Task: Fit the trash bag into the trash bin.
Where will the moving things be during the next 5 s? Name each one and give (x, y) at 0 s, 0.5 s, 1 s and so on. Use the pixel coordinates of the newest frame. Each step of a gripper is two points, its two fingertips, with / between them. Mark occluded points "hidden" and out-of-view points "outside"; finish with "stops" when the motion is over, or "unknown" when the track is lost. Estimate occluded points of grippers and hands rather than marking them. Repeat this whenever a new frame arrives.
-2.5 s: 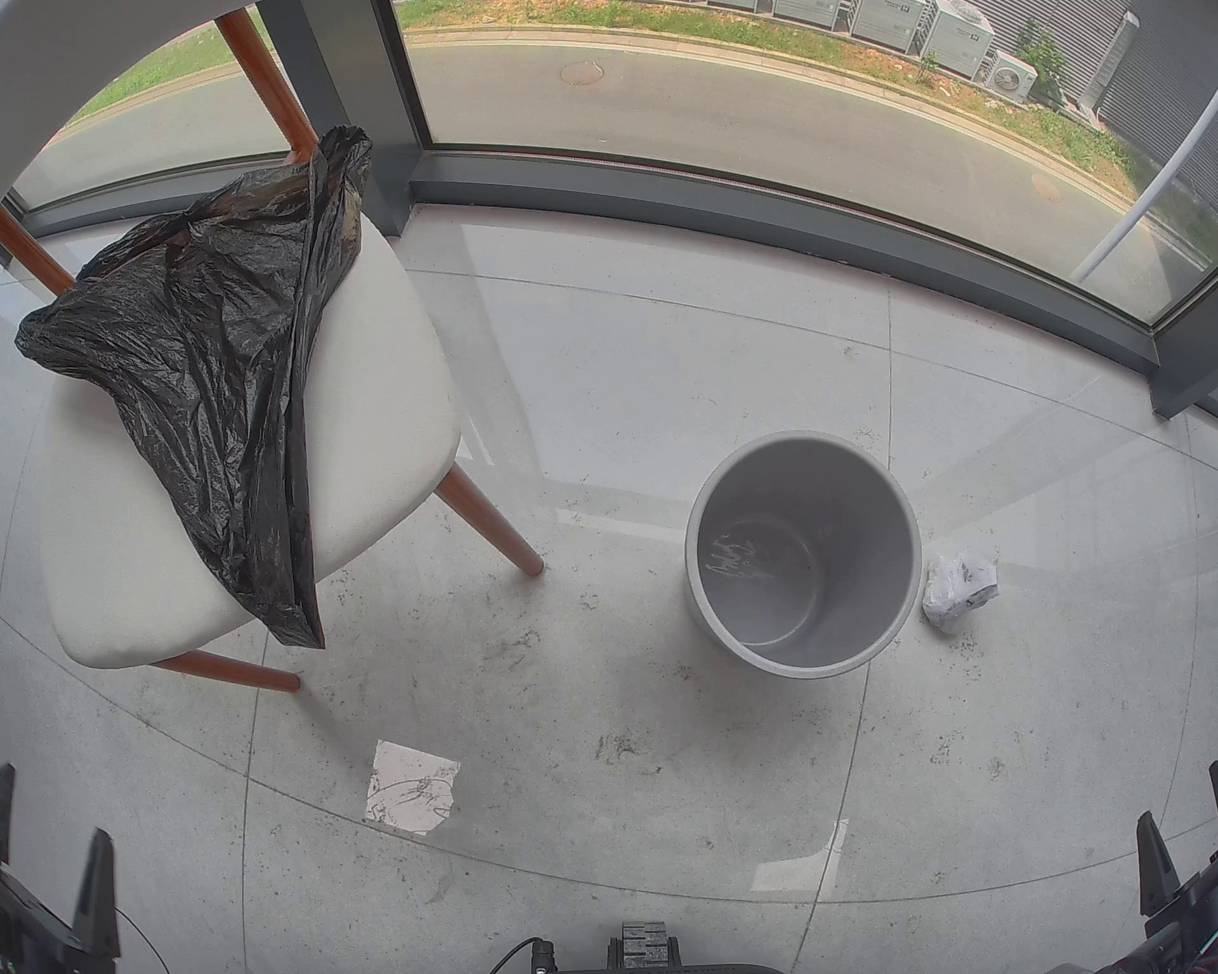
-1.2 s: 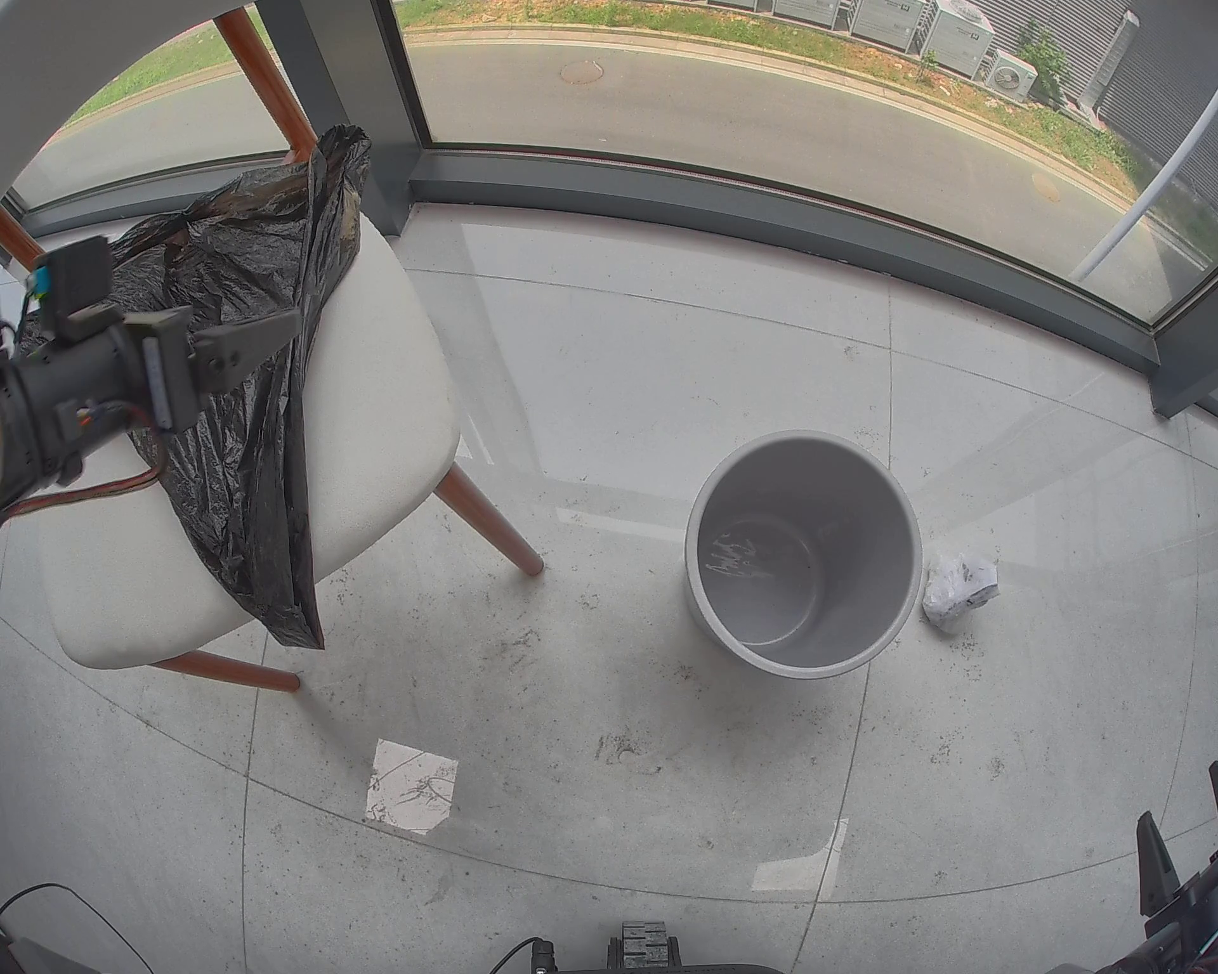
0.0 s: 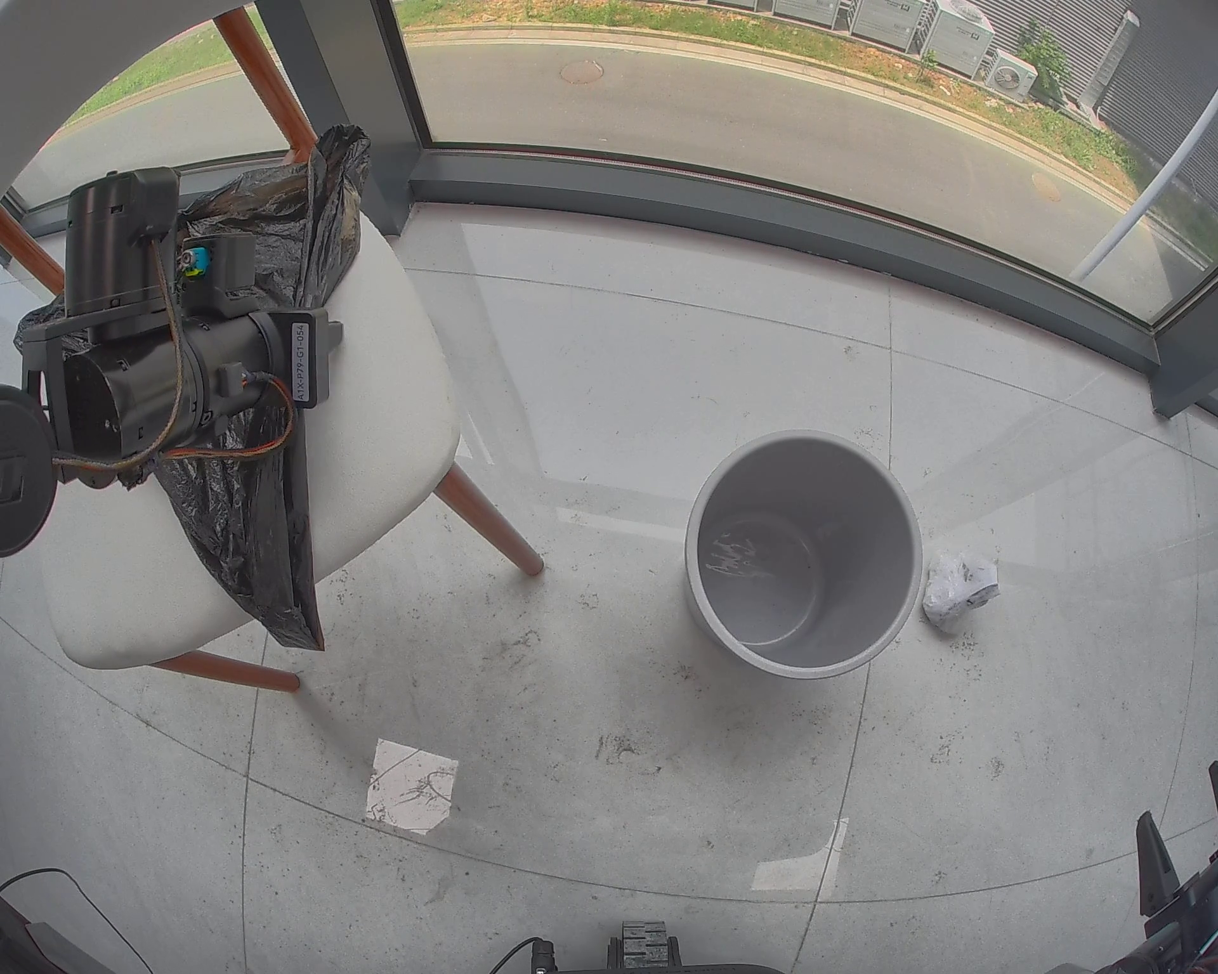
black trash bag: (221, 361) (210, 375) (178, 417) (125, 485) (126, 435) (163, 426) (283, 475) (422, 533) (536, 583) (548, 595) (548, 609)
robot's left gripper: (299, 334)/(336, 335) (281, 338)/(287, 338) (193, 336)/(195, 330) (95, 298)/(90, 288) (28, 183)/(20, 169) (53, 262)/(42, 248) (161, 164)/(147, 153) (468, 333)/(463, 326) (553, 450)/(552, 445) (567, 471)/(566, 466) (569, 482)/(569, 479)

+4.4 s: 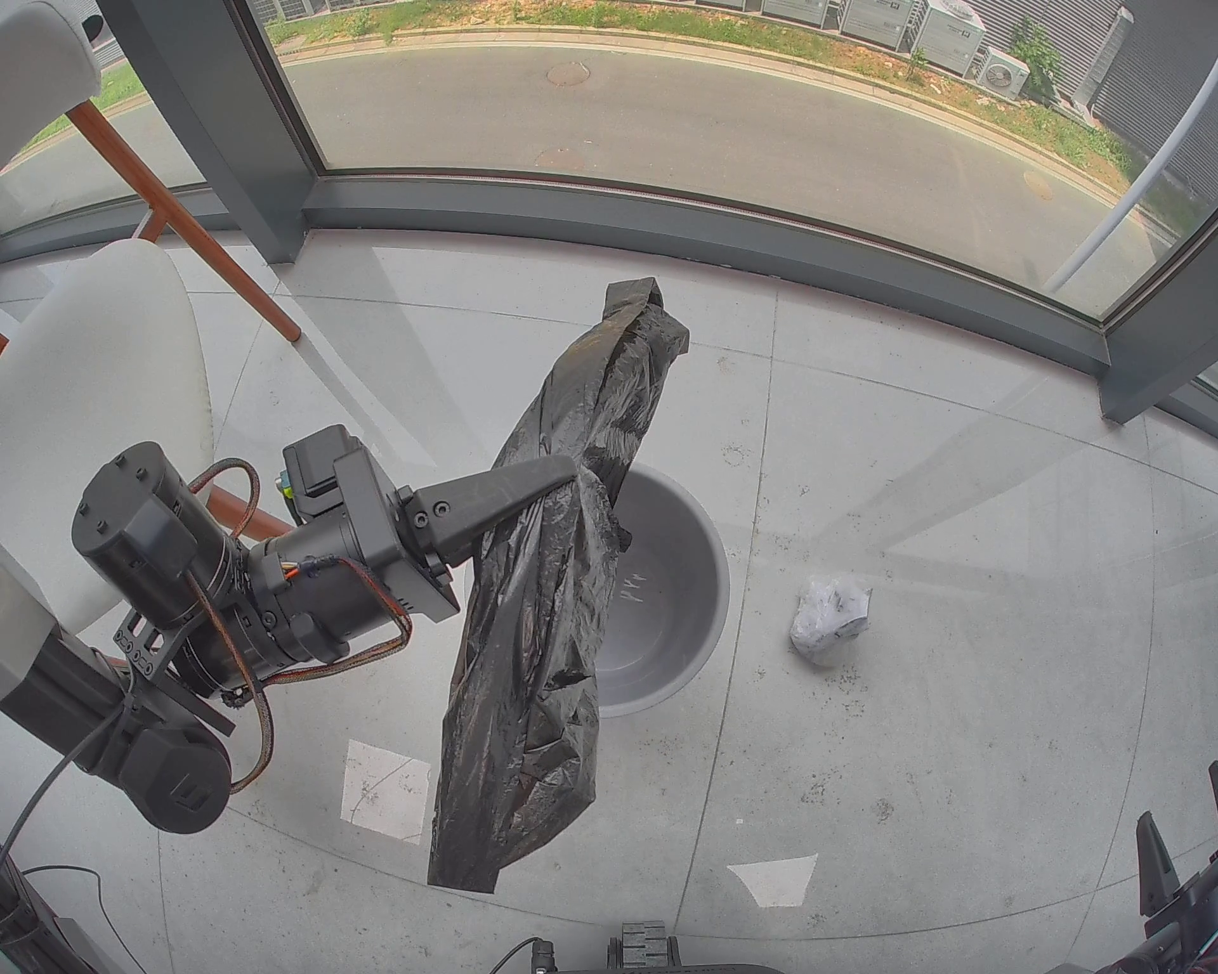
black trash bag: (548, 594) (548, 599) (545, 650) (542, 700) (555, 676) (568, 652) (580, 628) (594, 609) (608, 602) (623, 596) (638, 590)
robot's left gripper: (566, 470)/(566, 465) (568, 477)/(568, 473) (576, 557)/(577, 554) (566, 693)/(569, 695) (544, 647)/(550, 650) (578, 654)/(583, 659) (563, 689)/(567, 696) (564, 675)/(566, 683) (582, 597)/(583, 605) (575, 629)/(575, 637) (577, 639)/(578, 647)
robot's right gripper: (1145, 815)/(1211, 769) (1145, 815)/(1211, 769) (1145, 815)/(1211, 769) (1146, 814)/(1212, 769) (1145, 814)/(1212, 769) outside (1155, 569)/(1170, 594) (824, 544)/(915, 591) (742, 609)/(857, 637) (643, 599)/(772, 626) (597, 607)/(726, 632)

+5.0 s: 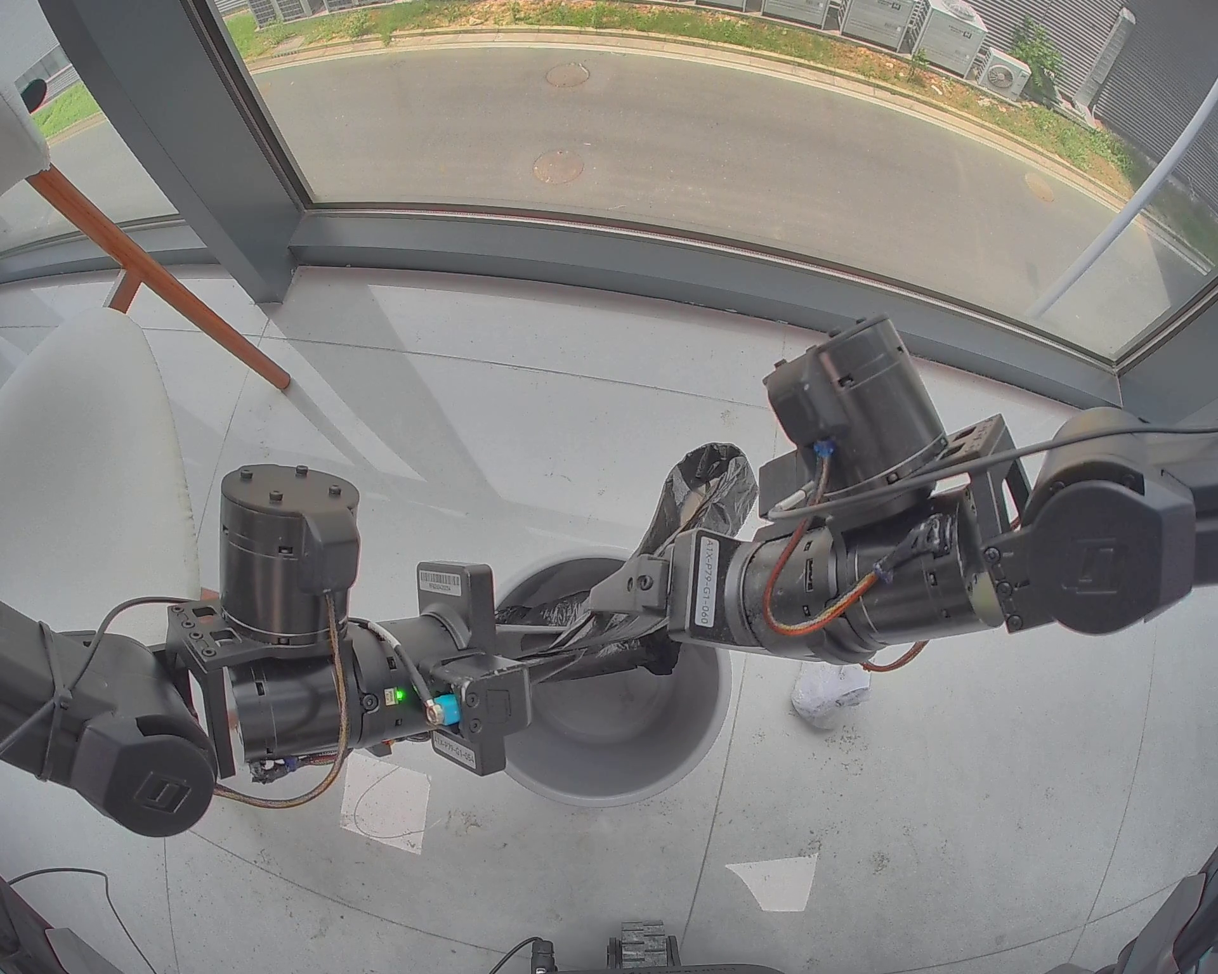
black trash bag: (638, 590) (638, 598) (638, 607) (643, 634) (649, 666) (655, 698) (663, 712) (670, 723) (670, 720) stops
robot's left gripper: (577, 639)/(578, 647) (561, 634)/(562, 642) (543, 639)/(544, 647) (536, 647)/(538, 655) (538, 655)/(539, 663) (618, 746)/(620, 754) (620, 784)/(624, 814) (604, 690)/(646, 812) (635, 709)/(721, 800) (624, 718)/(693, 783) (637, 730)/(640, 734)
robot's right gripper: (597, 607)/(726, 632) (634, 641)/(759, 659) (675, 605)/(792, 627) (734, 609)/(740, 610) (754, 644)/(760, 645) (772, 682)/(777, 682) (786, 722)/(791, 722) (783, 721)/(788, 721) (785, 713)/(790, 713) (785, 712)/(790, 712) (796, 703)/(801, 703)

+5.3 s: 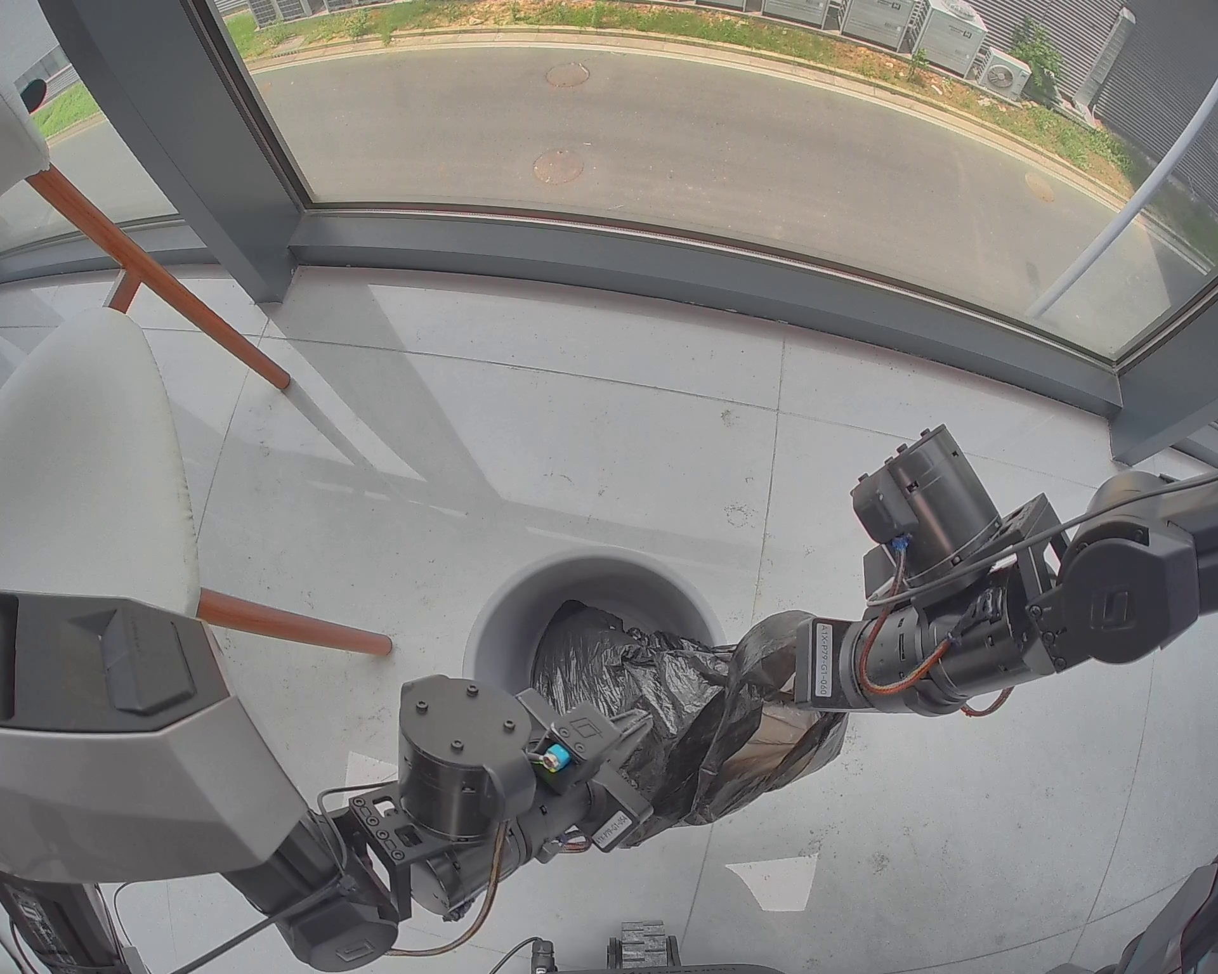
black trash bag: (681, 715) (681, 711) (679, 712) (672, 713) (661, 682) (651, 651) (638, 628) (619, 632) (613, 651) stops
robot's left gripper: (638, 719)/(642, 722) (639, 671)/(737, 755) (679, 691)/(708, 714) (658, 661)/(663, 665) (648, 616)/(653, 620) (588, 517)/(594, 519) (555, 471)/(561, 473) (533, 487)/(539, 489) (470, 502)/(563, 540) (521, 606)/(618, 650) (532, 628)/(626, 667)
robot's right gripper: (800, 689)/(805, 690) (794, 678)/(800, 678) (794, 679)/(798, 680) (794, 674)/(799, 675) (787, 663)/(792, 663) (753, 578)/(758, 579) (752, 503)/(783, 512) (770, 634)/(871, 643) (794, 637)/(894, 646) (800, 648)/(899, 655) (789, 619)/(886, 631)

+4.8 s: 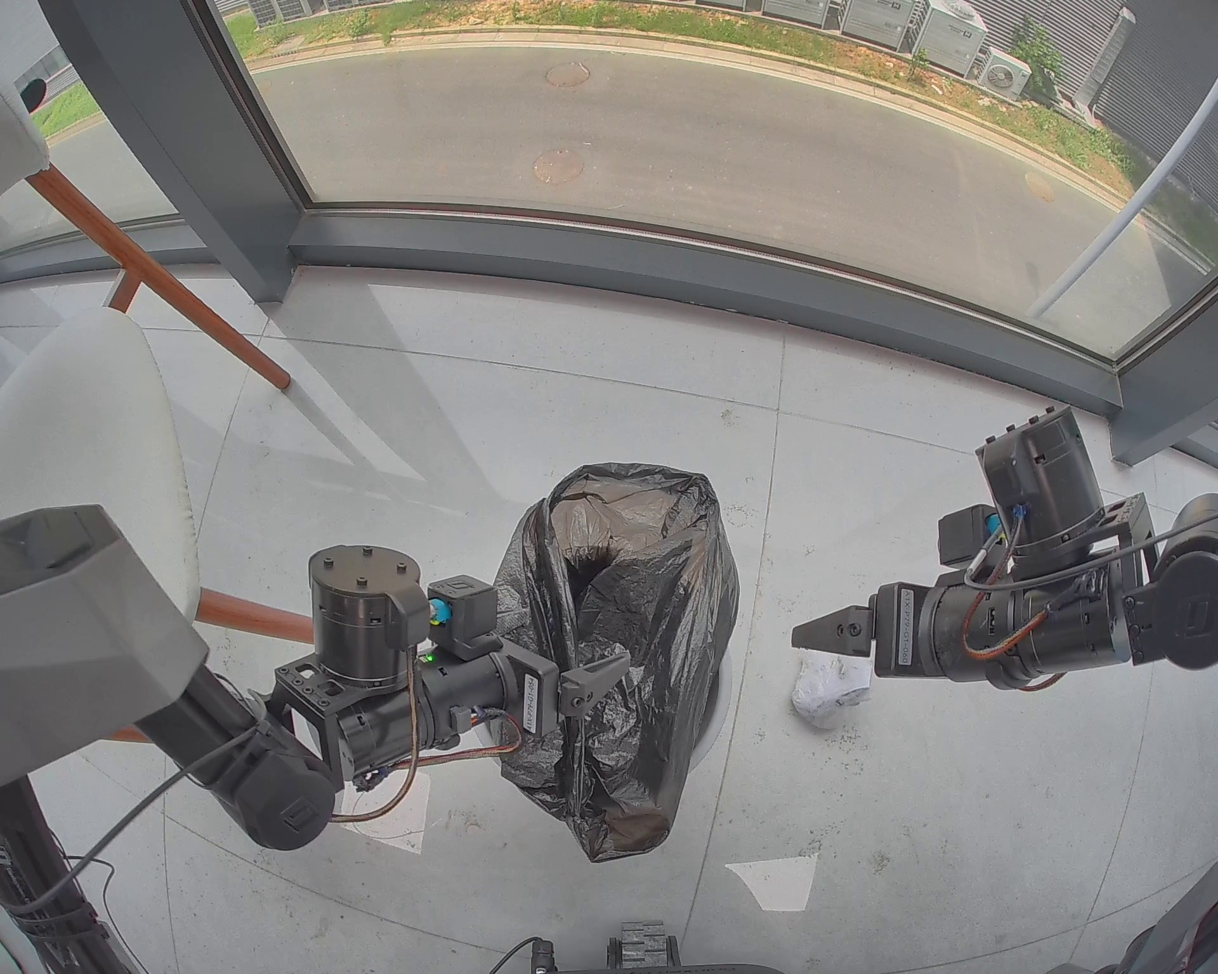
black trash bag: (613, 651) (615, 651) (617, 654) (615, 654) (617, 654) (621, 655) (620, 659) (588, 662) (541, 641) (598, 642) (655, 643)
robot's left gripper: (526, 619)/(622, 659) (542, 639)/(629, 673) (580, 653)/(585, 654) (528, 640)/(536, 643) (512, 621)/(611, 648) (539, 623)/(633, 651) (584, 635)/(594, 638) (546, 639)/(551, 640) (478, 604)/(482, 604) (596, 591)/(602, 592) (649, 614)/(654, 615)
robot's right gripper: (797, 642)/(896, 650) (793, 624)/(889, 635) (802, 613)/(898, 626) (811, 601)/(906, 616) (816, 603)/(910, 618) (814, 603)/(908, 619) (814, 605)/(908, 620) (816, 612)/(910, 626) (816, 614)/(910, 628) (812, 623)/(907, 635) (812, 624)/(907, 636)

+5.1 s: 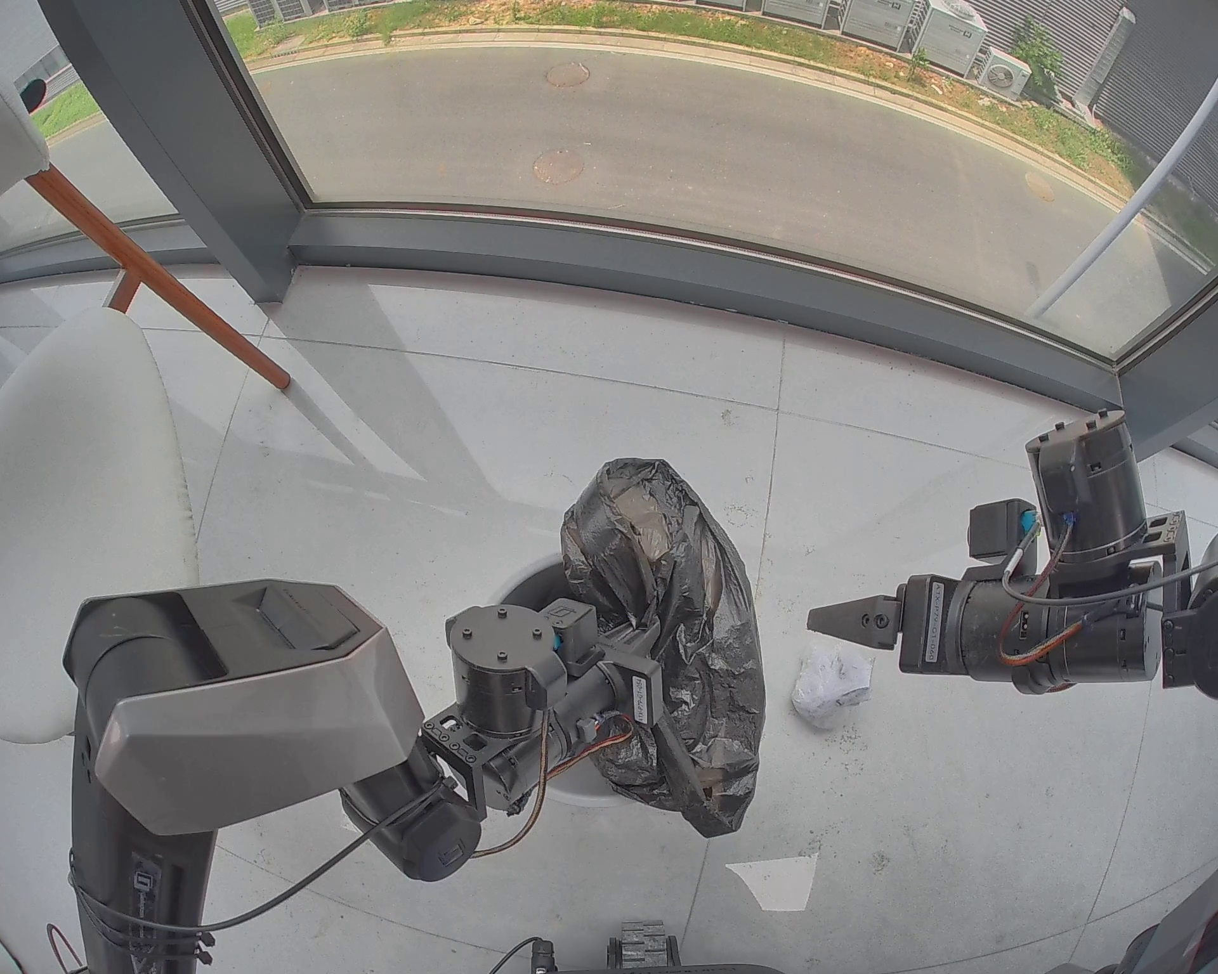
black trash bag: (666, 643) (660, 649) (655, 652) (651, 653) (647, 654) (645, 654) (643, 654) (627, 650) stops
robot's left gripper: (648, 623)/(653, 624) (594, 612)/(692, 635) (584, 592)/(689, 617) (608, 605)/(715, 633) (622, 635)/(721, 662) (602, 636)/(690, 656) (617, 635)/(621, 636) (551, 606)/(555, 606) (474, 624)/(478, 624) (423, 661)/(427, 661) (482, 661)/(518, 664)

